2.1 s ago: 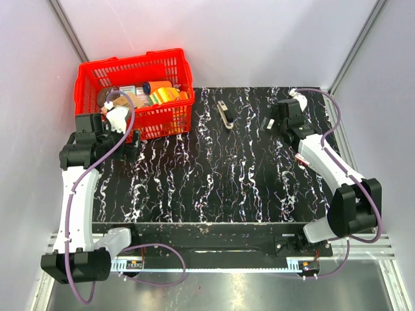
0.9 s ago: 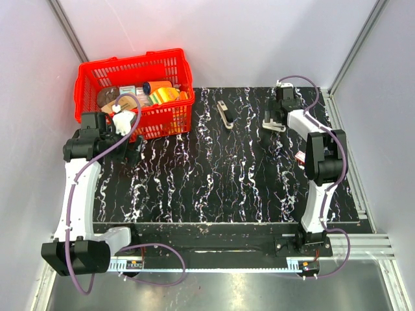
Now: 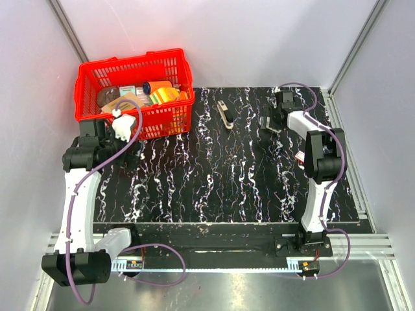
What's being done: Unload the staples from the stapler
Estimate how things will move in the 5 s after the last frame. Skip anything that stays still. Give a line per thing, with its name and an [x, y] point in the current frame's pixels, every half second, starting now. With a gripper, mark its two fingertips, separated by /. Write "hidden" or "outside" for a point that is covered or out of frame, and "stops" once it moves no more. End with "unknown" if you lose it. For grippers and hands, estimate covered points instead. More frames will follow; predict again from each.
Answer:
small white stapler: [272, 126] hidden [270, 126] [270, 126] [269, 124] [261, 126] [237, 144] [206, 165] [188, 173] [178, 177] [178, 177]
robot's left gripper: [117, 153]/[139, 161] [119, 155]/[141, 162] [121, 154]/[142, 161] [122, 154]/[144, 161] [122, 154]/[144, 160] [124, 154]/[146, 160] [121, 155]/[143, 160] [114, 161]/[138, 167] stops
robot's right gripper: [263, 128]/[281, 129] [256, 134]/[271, 135] [262, 121]/[281, 121] [266, 126]/[283, 126] [266, 125]/[281, 124] [268, 126]/[272, 126] [240, 146]/[245, 146] [205, 176]/[210, 175] [181, 182]/[186, 181] [172, 181]/[192, 174] [185, 159]/[185, 159]

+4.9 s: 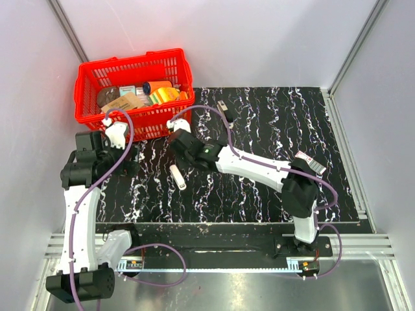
small white stapler: [178, 177] [178, 177] [178, 177] [177, 177] [174, 175] [170, 175] [168, 175] [164, 174] [163, 173] [161, 169] [160, 168]
robot's left gripper: [115, 161]/[139, 166] [127, 162]/[127, 162] [113, 161]/[137, 166] [111, 161]/[136, 166] [115, 163]/[138, 168] [132, 164]/[151, 173] [146, 177]/[158, 189] [148, 179]/[158, 192] [143, 173]/[154, 187] [146, 173]/[155, 185] [149, 181]/[151, 184]
robot's right gripper: [181, 161]/[183, 160] [187, 159]/[187, 159] [174, 178]/[192, 170] [177, 183]/[188, 179] [175, 180]/[181, 178] [166, 178]/[172, 177] [173, 175]/[178, 176] [167, 176]/[172, 178] [167, 176]/[171, 178] [164, 172]/[168, 174] [163, 173]/[167, 175]

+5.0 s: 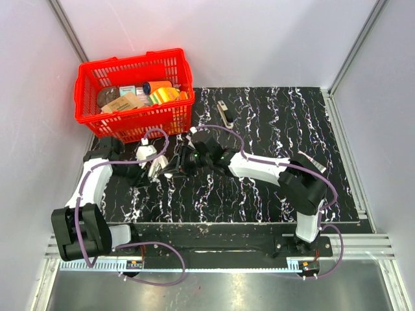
small white stapler: [160, 168] [160, 169] [161, 167] [161, 168] [163, 168] [165, 168] [171, 171] [164, 179] stops
robot's left gripper: [149, 181]/[151, 184] [148, 182]/[149, 184] [137, 175]/[138, 177] [136, 170]/[137, 173] [134, 166]/[135, 168] [145, 159]/[149, 166] [128, 136]/[148, 148] [124, 143]/[144, 151] [123, 145]/[145, 153] [131, 148]/[151, 156] [137, 148]/[156, 157]
robot's right gripper: [163, 173]/[167, 175] [165, 176]/[169, 178] [166, 177]/[170, 177] [166, 180]/[170, 179] [168, 178]/[173, 177] [166, 171]/[170, 169] [174, 179]/[179, 177] [160, 187]/[172, 182] [166, 176]/[182, 168] [220, 114]/[237, 113] [221, 114]/[237, 112]

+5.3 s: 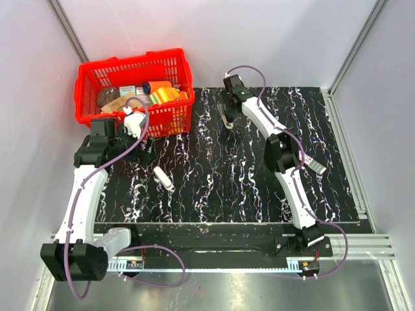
black and beige stapler: [225, 115] [226, 115] [227, 117] [221, 142] [215, 161] [215, 163] [216, 165] [215, 164] [211, 159] stops
robot's left gripper: [138, 147]/[156, 156] [141, 149]/[158, 158] [149, 153]/[162, 161] [170, 164]/[184, 174] [174, 160]/[188, 171] [172, 158]/[186, 170] [171, 157]/[185, 170] [172, 157]/[185, 171] [170, 145]/[185, 161] [181, 162]/[194, 173] [194, 166]/[205, 174]
robot's right gripper: [224, 114]/[238, 112] [225, 119]/[232, 119] [225, 120]/[230, 120] [224, 150]/[230, 151] [215, 164]/[220, 164] [213, 167]/[219, 167] [209, 165]/[220, 165] [214, 169]/[219, 168] [210, 164]/[215, 164] [207, 163]/[212, 165] [208, 160]/[212, 163]

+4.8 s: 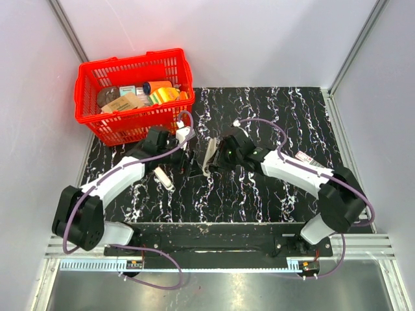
black and beige stapler: [211, 157] [210, 154] [210, 153] [210, 153] [214, 154] [213, 155] [214, 160] [218, 142] [220, 152] [223, 149] [225, 140]
robot's left gripper: [192, 163]/[203, 172] [199, 168]/[205, 173] [200, 169]/[201, 170] [193, 163]/[193, 163] [186, 155]/[186, 156] [184, 151]/[185, 152] [184, 150]/[184, 152] [192, 149]/[193, 151] [188, 154]/[197, 168] [154, 137]/[169, 148] [142, 145]/[158, 156]
robot's right gripper: [209, 163]/[214, 165] [207, 162]/[211, 165] [205, 164]/[209, 167] [211, 167]/[215, 168] [216, 173]/[221, 172] [220, 176]/[224, 175] [224, 182]/[229, 181] [218, 168]/[223, 168] [220, 145]/[225, 145] [221, 137]/[227, 137] [223, 135]/[229, 135]

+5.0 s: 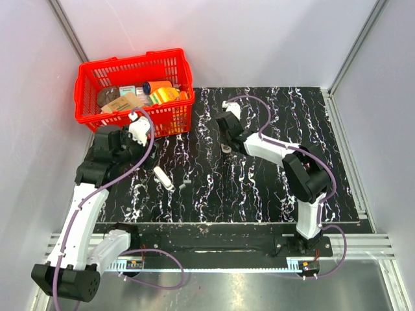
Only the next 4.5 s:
red and white staple box: hidden hidden hidden [310, 163] [310, 163] [309, 163] [303, 162] [294, 163] [278, 167] [257, 176]
robot's left gripper: [141, 146]/[158, 156] [137, 149]/[155, 160] [135, 151]/[154, 163] [138, 151]/[157, 163] [139, 152]/[158, 165] [139, 152]/[157, 165] [137, 152]/[156, 165] [136, 153]/[155, 165] stops
robot's right gripper: [224, 137]/[229, 136] [218, 150]/[235, 150] [272, 122]/[291, 132] [316, 149]/[329, 165] [317, 154]/[329, 170] [314, 157]/[325, 172] [312, 159]/[322, 172] [295, 157]/[307, 170] [281, 162]/[293, 173] [262, 170]/[275, 180]

